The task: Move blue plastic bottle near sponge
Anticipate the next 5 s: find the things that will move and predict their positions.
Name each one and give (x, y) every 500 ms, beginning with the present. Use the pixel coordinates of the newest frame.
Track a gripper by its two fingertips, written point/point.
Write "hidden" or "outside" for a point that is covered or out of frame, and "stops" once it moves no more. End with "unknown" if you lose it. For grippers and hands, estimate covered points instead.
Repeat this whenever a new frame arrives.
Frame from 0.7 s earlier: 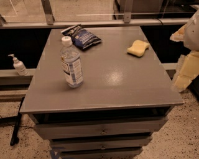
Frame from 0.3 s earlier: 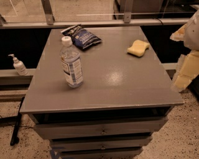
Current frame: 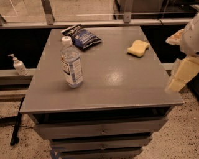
clear plastic water bottle: (72, 63) (72, 63) (72, 63) (72, 63) (72, 63) (72, 63) (72, 63) (72, 61) (76, 59) (86, 55) (93, 54)
robot gripper with yellow fingers: (167, 92)/(167, 41) (150, 96)/(153, 48) (132, 98)/(138, 52) (113, 100)/(120, 57) (95, 98)/(106, 57) (80, 93)/(95, 55) (71, 86)/(91, 53) (66, 74)/(80, 56) (70, 68)/(81, 56) (81, 66)/(91, 52) (87, 65)/(98, 51)

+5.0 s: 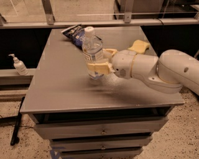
clear plastic water bottle: (93, 54) (110, 48) (130, 43) (152, 41) (174, 38) (167, 39) (161, 40) (156, 41) stops
robot gripper with yellow fingers: (87, 65)/(98, 51) (103, 59)/(114, 45) (122, 55)/(134, 42) (142, 52)/(156, 40) (163, 48)/(177, 38) (157, 48)/(170, 38) (152, 47)/(163, 39) (148, 47)/(157, 39) stops

